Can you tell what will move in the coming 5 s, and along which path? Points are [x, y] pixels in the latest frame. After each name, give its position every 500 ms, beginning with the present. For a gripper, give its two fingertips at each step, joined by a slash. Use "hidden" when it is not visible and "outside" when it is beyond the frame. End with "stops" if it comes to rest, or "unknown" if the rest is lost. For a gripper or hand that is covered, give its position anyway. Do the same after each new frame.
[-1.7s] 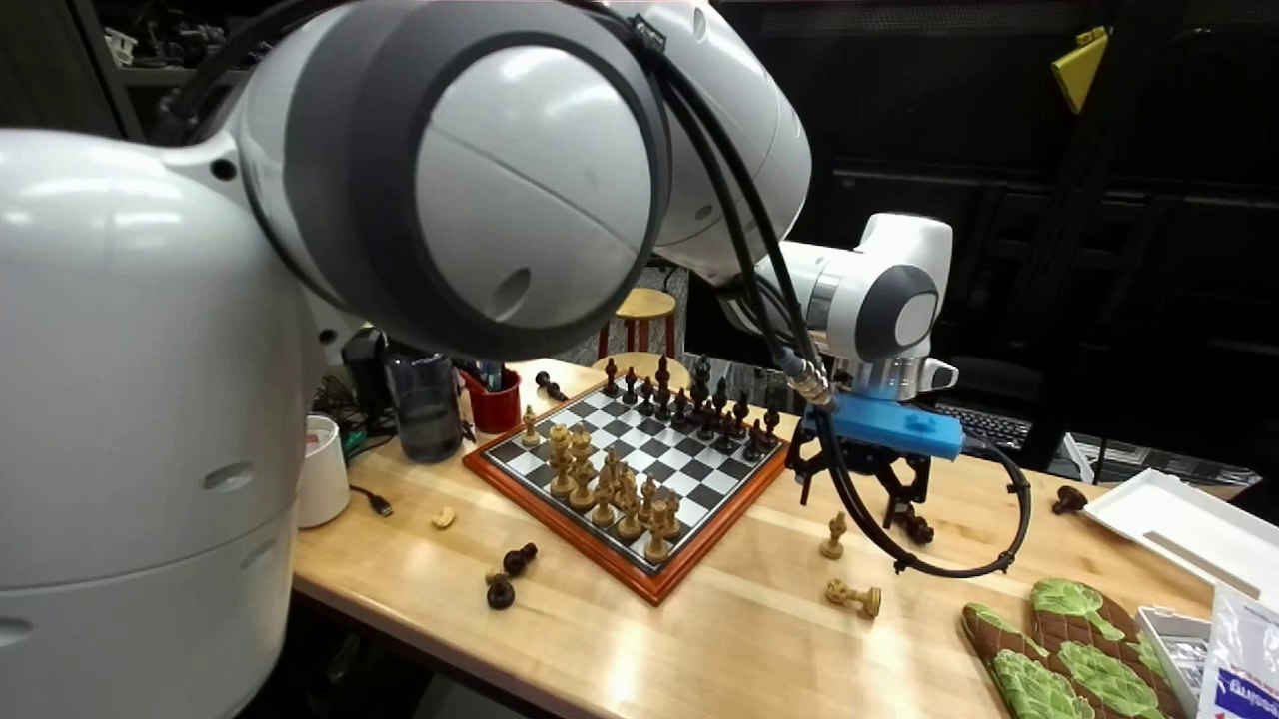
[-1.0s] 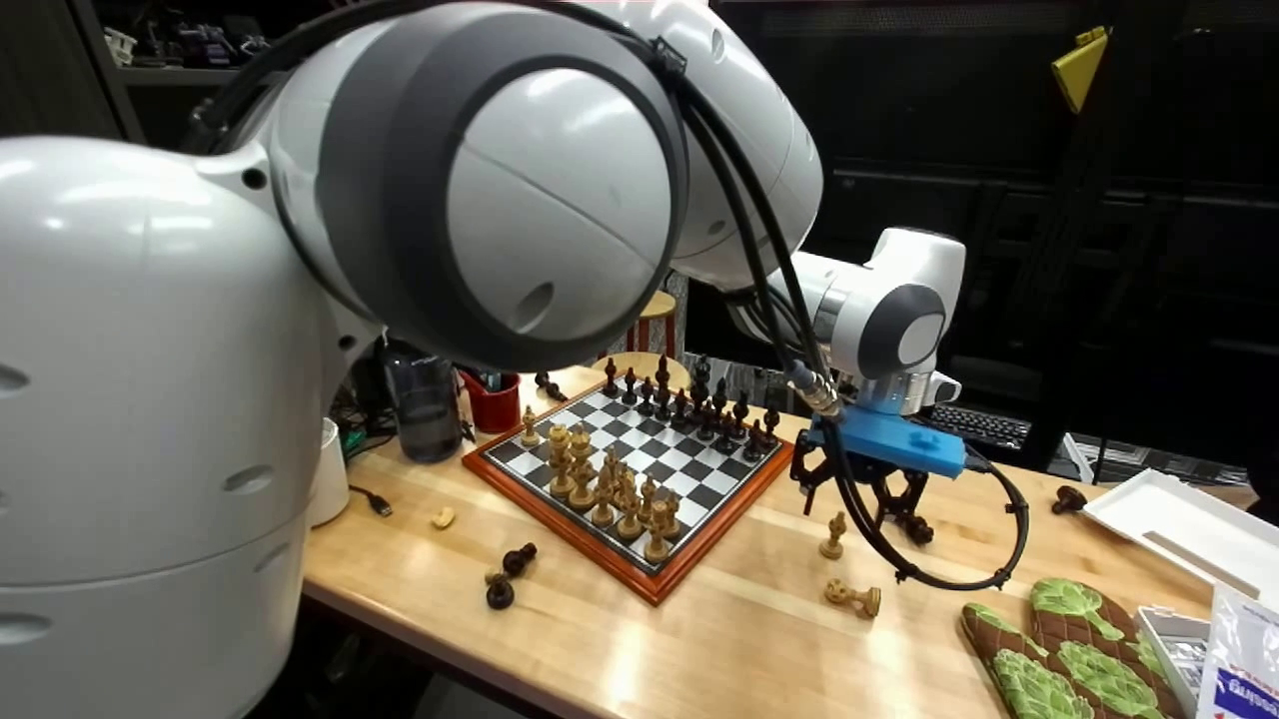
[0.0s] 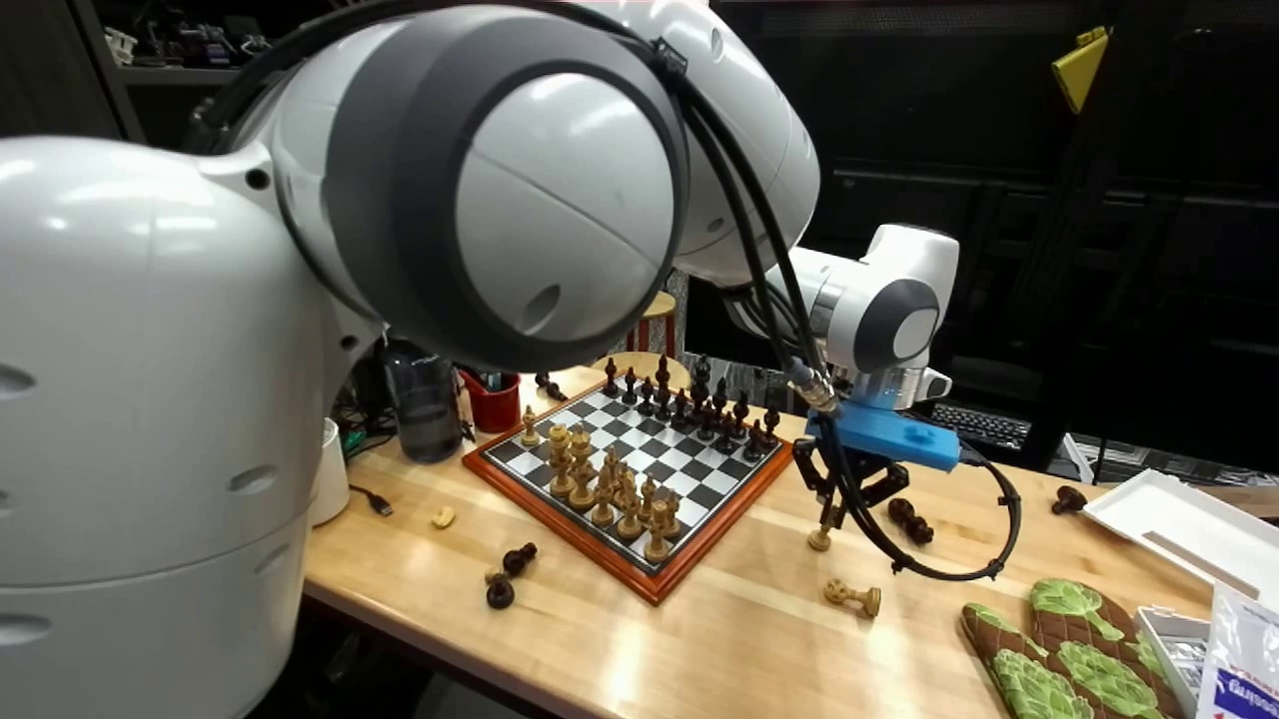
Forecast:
light wooden chess pawn: [823, 529] [807, 487] [767, 440] [723, 411] [699, 411] [659, 403] [628, 385] [601, 382] [576, 383] [563, 397] [550, 410]
gripper: [836, 525]/[825, 522] [827, 500]/[817, 498] [781, 427]/[770, 427] [726, 397]/[716, 398] [719, 402]/[709, 403] [663, 394]/[654, 395] [639, 371]/[631, 373] [612, 373]/[606, 375] [585, 372]/[578, 375] [567, 392]/[561, 394] [558, 404]/[551, 406]

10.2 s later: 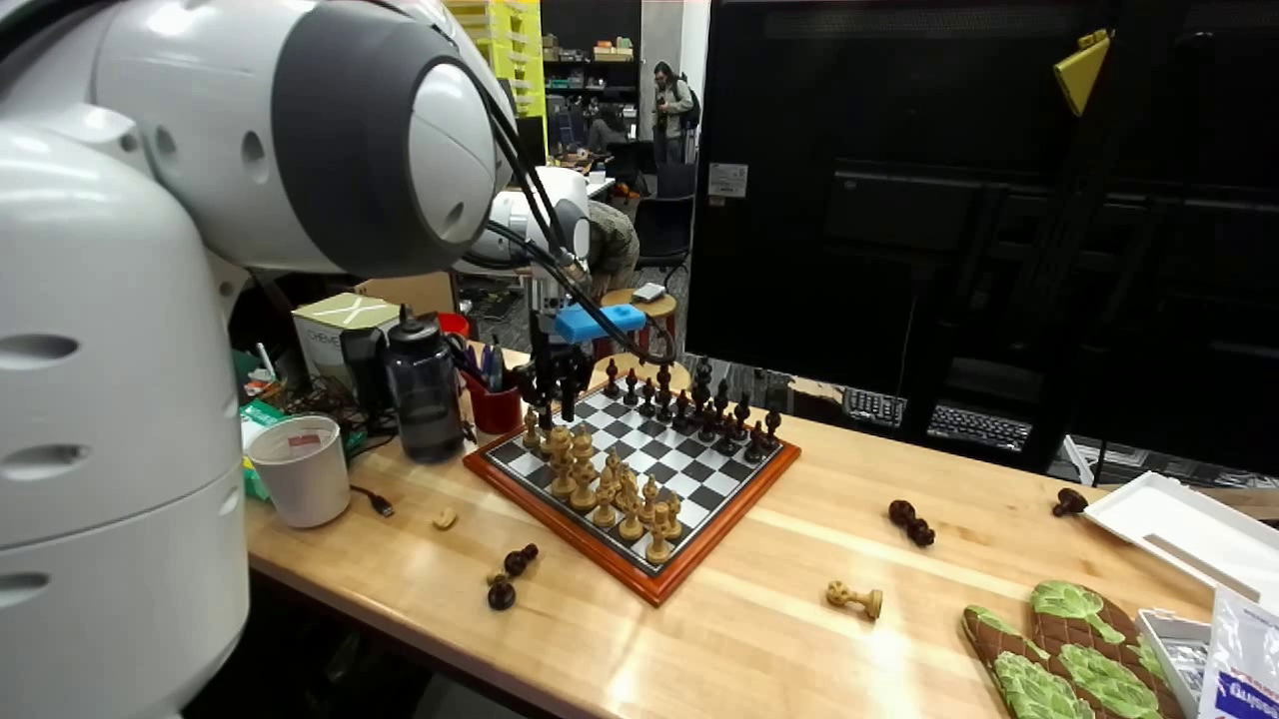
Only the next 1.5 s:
gripper: [567, 420]/[546, 428] [570, 420]/[552, 427] [581, 406]/[565, 412] [622, 346]/[592, 352]

